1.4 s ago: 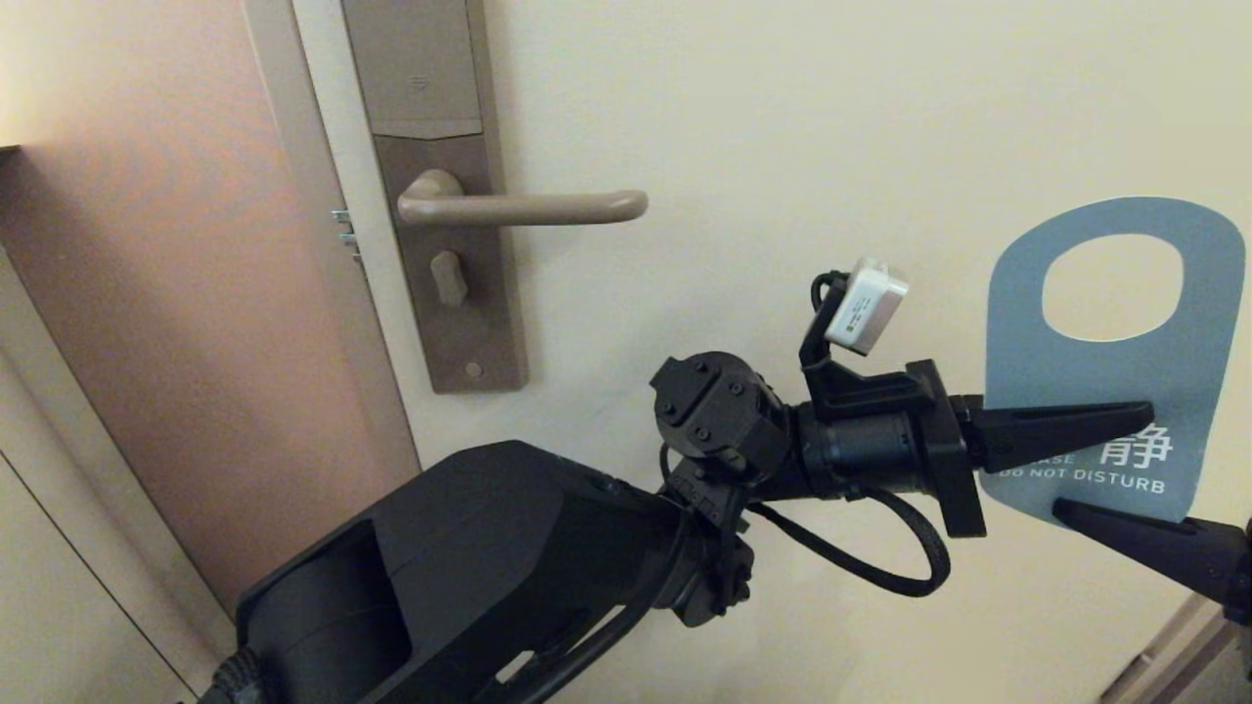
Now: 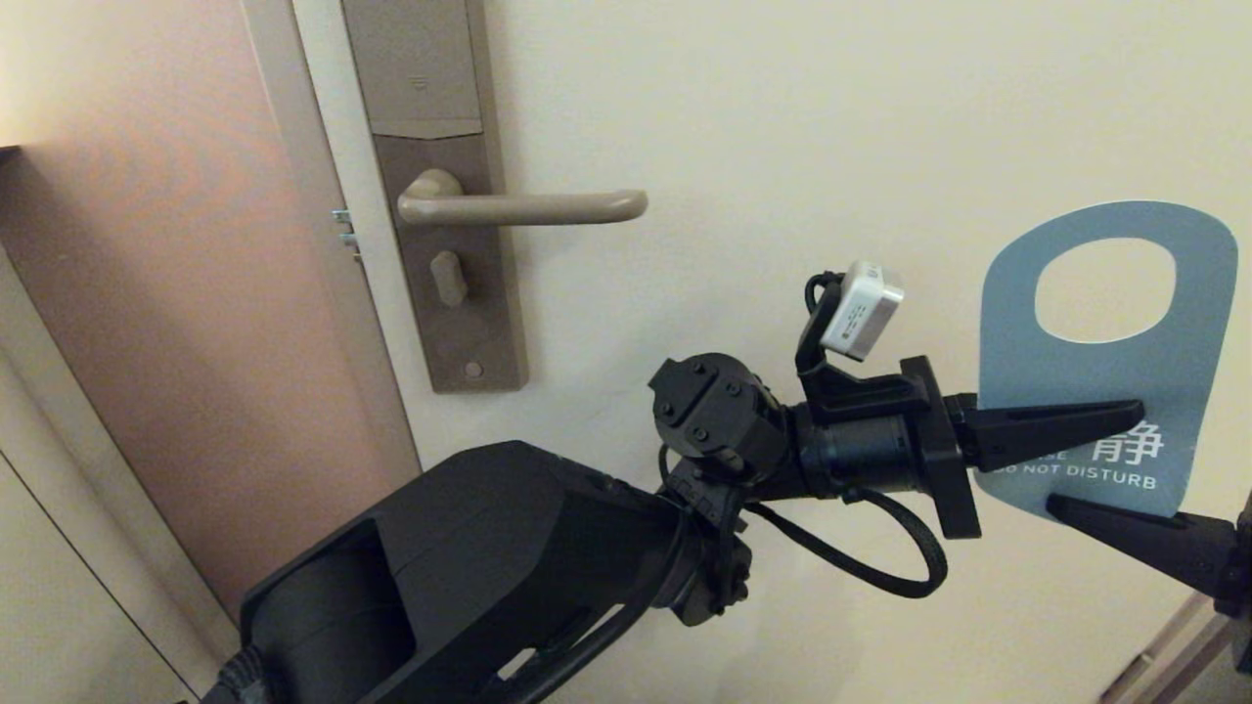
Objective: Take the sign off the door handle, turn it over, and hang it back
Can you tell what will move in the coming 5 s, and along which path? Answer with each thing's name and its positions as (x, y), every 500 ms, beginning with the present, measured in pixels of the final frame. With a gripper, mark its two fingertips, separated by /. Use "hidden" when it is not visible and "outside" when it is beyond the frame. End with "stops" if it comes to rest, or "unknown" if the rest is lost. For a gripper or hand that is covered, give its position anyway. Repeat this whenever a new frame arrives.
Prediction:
door hanger sign: (1099, 366) (1101, 364) (1103, 362) (1103, 368) (1095, 360) (1092, 361) (1090, 368) (1091, 409) (1101, 478) (1116, 400) (1121, 398)
robot's left gripper: (1146, 441)/(1149, 444) (1138, 435)/(1142, 438) (1140, 427)/(1144, 430) (1140, 424)/(1144, 428) (1109, 398)/(1175, 466) (1080, 410)/(1179, 510) (1031, 404)/(1143, 510) (1002, 438)/(1132, 568) (988, 491)/(1151, 691) (940, 504)/outside (912, 479)/outside
robot's right gripper: (1050, 490)/(1051, 489) (1043, 486)/(1044, 485) (1043, 484)/(1043, 482) (1041, 485)/(1042, 484) (1039, 488)/(1039, 487) (1037, 492)/(1037, 491) (1037, 491)/(1037, 490) (1036, 502)/(1037, 501) (1043, 519)/(1043, 518) (1056, 532)/(1057, 530) (1061, 537)/(1062, 536)

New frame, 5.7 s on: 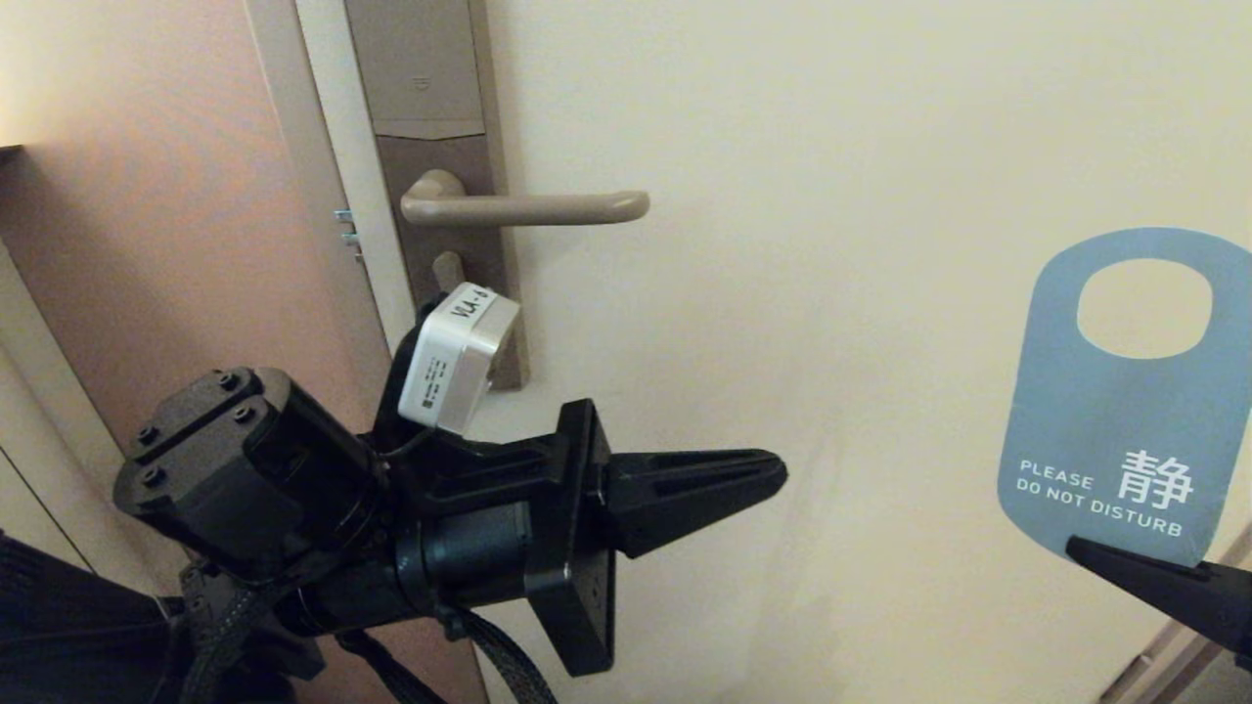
door hanger sign: (1129, 397) (1147, 415) (1156, 414) (1168, 406) (1197, 396) (1234, 391) (1243, 389) (1245, 390) (1249, 395) (1250, 405) (1250, 405)
robot's left gripper: (776, 486)/(778, 489) (600, 453)/(601, 455) (494, 454)/(495, 455) (386, 445)/(388, 447) (268, 494)/(270, 495) (156, 574)/(160, 575) outside outside outside stops
robot's right gripper: (1069, 537)/(1070, 536) (1085, 558)/(1086, 556) (1091, 559)/(1091, 557) (1098, 553)/(1099, 551) (1120, 548)/(1120, 546) (1148, 545)/(1148, 543) (1156, 545)/(1157, 543) (1156, 544)/(1157, 542) (1165, 557)/(1165, 555) (1176, 568)/(1177, 566) (1178, 567)/(1179, 565)

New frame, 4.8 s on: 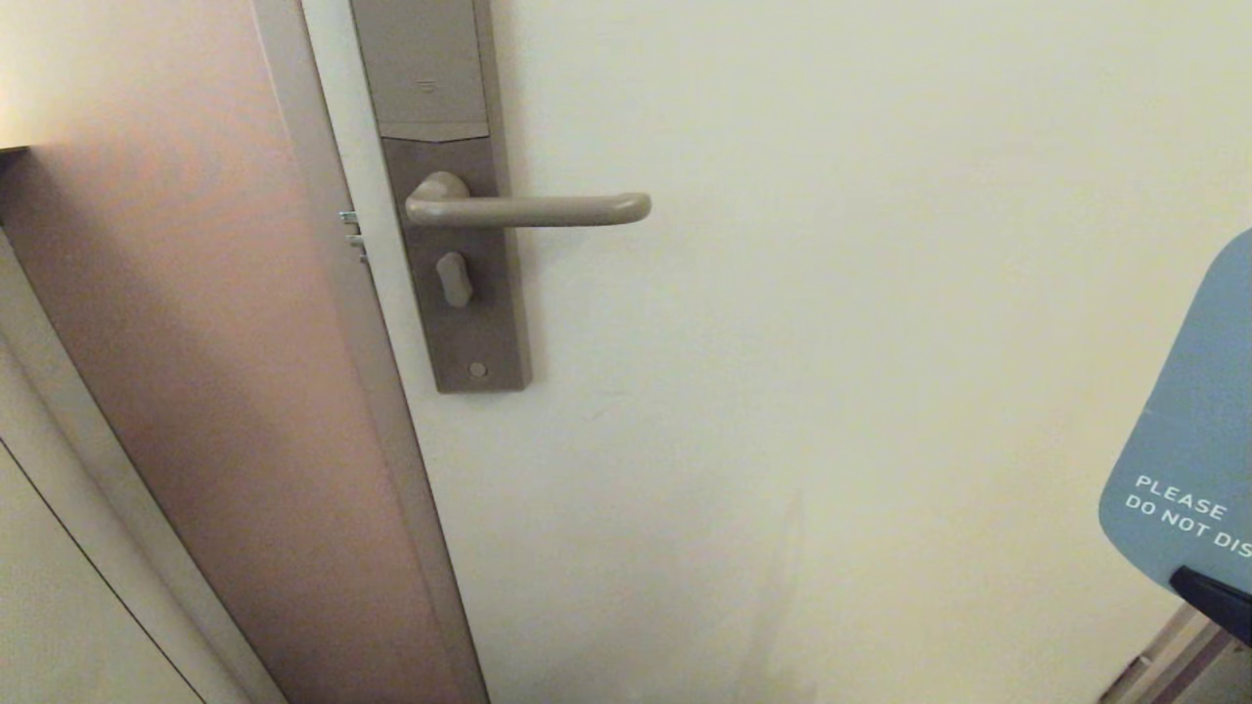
door hanger sign: (1250, 405) (1250, 405) (1250, 406) (1243, 386) (1222, 325) (1200, 264) (1165, 205) (1106, 164) (1010, 173) (893, 199) (820, 211)
robot's right gripper: (1178, 568)/(1178, 566) (1178, 568)/(1178, 566) (1178, 569)/(1178, 567) (1178, 569)/(1178, 567) (1186, 525)/(1186, 523) (1141, 423)/(1141, 422) (1064, 361)/(1065, 360) (1002, 313)/(1003, 312) (936, 301)/(937, 300) (830, 331)/(831, 330) (782, 322)/(784, 321)

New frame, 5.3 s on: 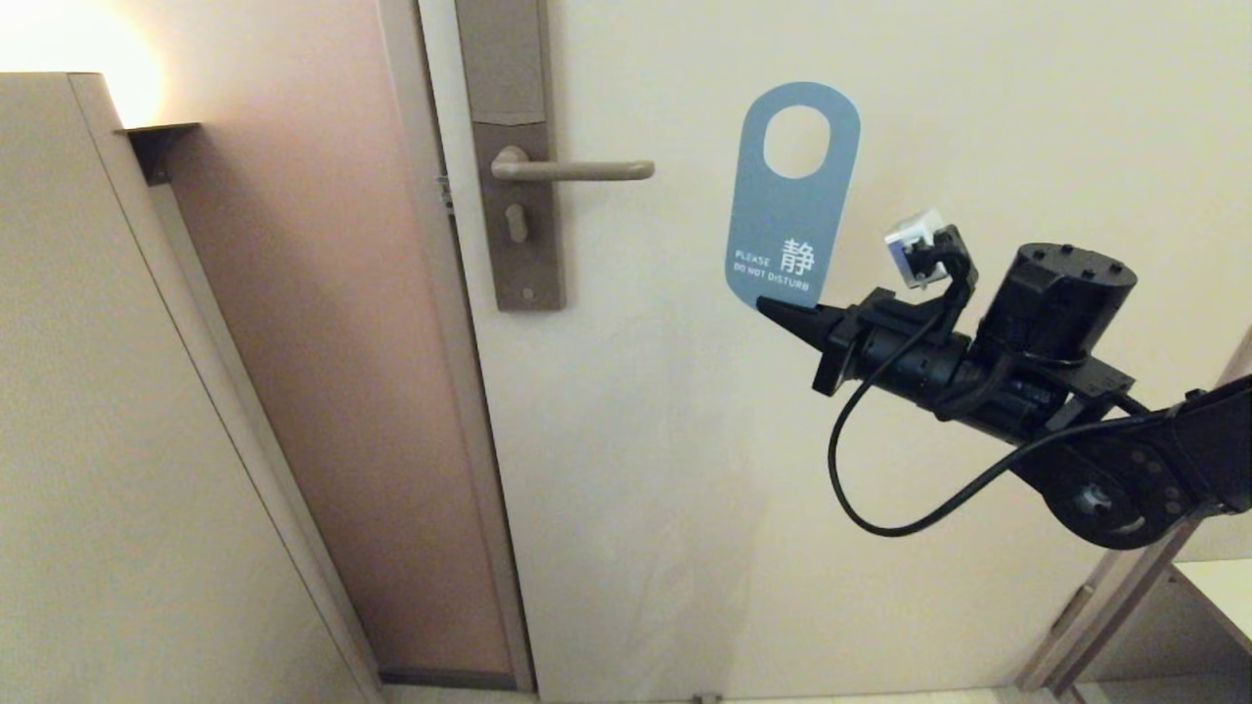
door hanger sign: (790, 198) (743, 185) (711, 203) (709, 220) (712, 225) (707, 219) (695, 217) (672, 220) (622, 229) (619, 238) (630, 242)
robot's right gripper: (762, 300)/(763, 299) (720, 278)/(721, 277) (695, 296)/(696, 295) (707, 303)/(708, 302) (715, 302)/(716, 302) (705, 295)/(705, 294) (685, 299)/(686, 298) (667, 301)/(668, 300) (637, 307)/(638, 306) (626, 321)/(627, 319) (614, 348)/(632, 325)

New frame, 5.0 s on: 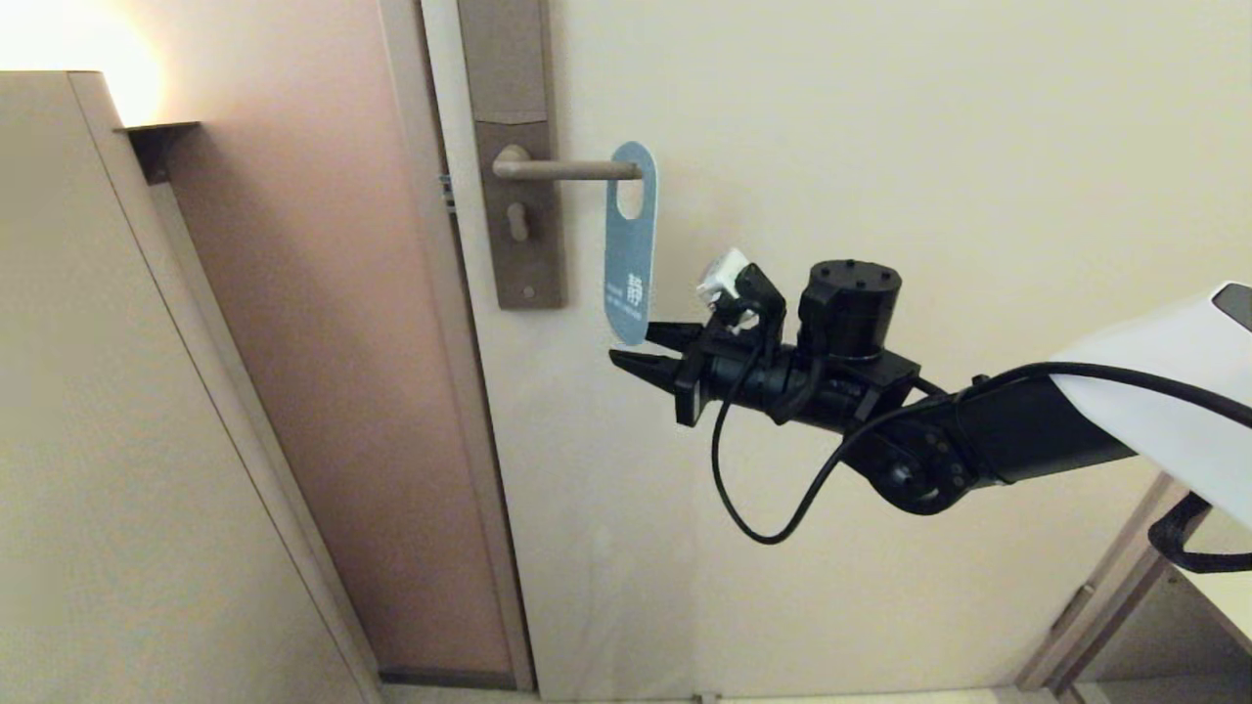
door hanger sign: (630, 242) (631, 242) (632, 241) (632, 241) (632, 241) (620, 239) (607, 237) (594, 235) stops
robot's right gripper: (614, 348)/(632, 325) (607, 364)/(646, 314) (648, 339)/(695, 287) (680, 311)/(714, 277) (685, 264)/(686, 263) (646, 247)/(648, 246) (582, 247)/(583, 246) (554, 249)/(555, 247) (565, 241)/(566, 240) (587, 237)/(589, 236) (581, 237)/(583, 236)

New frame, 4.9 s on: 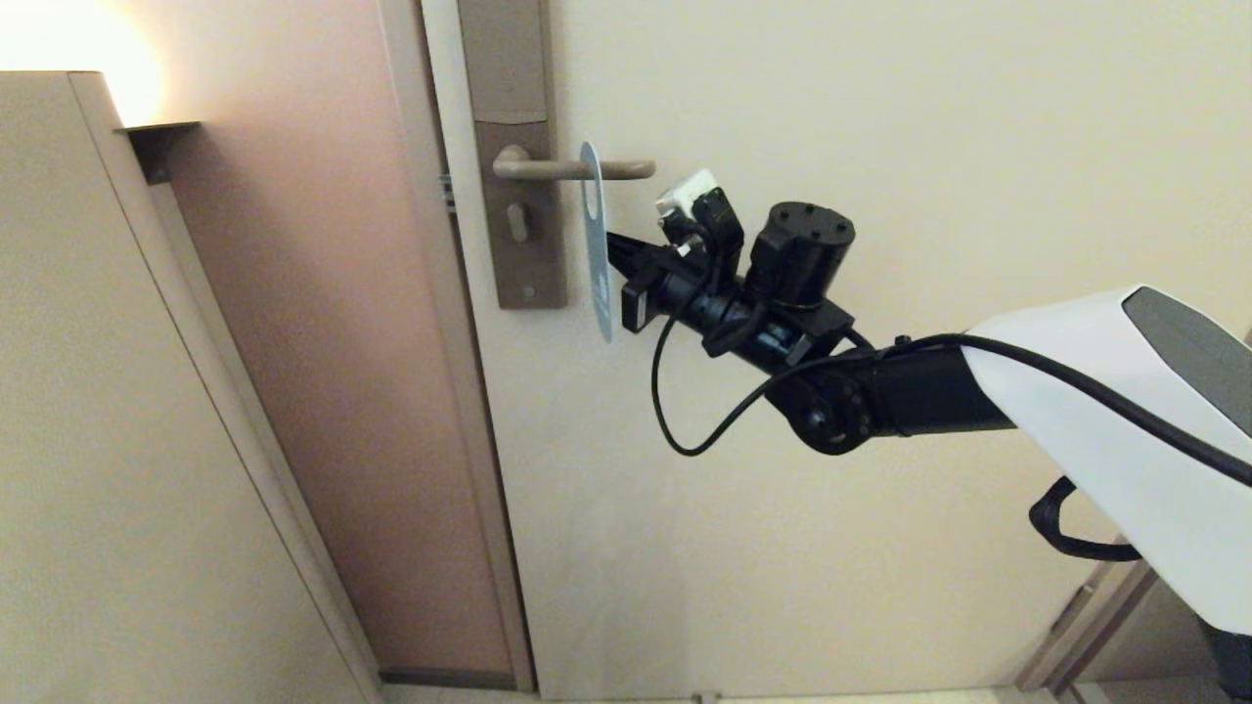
door hanger sign: (597, 241) (570, 238) (542, 235) (516, 233) stops
robot's right gripper: (594, 234)/(595, 233) (544, 252)/(545, 251) (525, 255)/(526, 254) (520, 236)/(521, 234) (532, 242)/(534, 241) (525, 240)/(526, 239) (522, 239)/(523, 238) (480, 230)/(482, 228) (453, 243)/(454, 242) (518, 251)/(520, 250) (538, 254)/(539, 253)

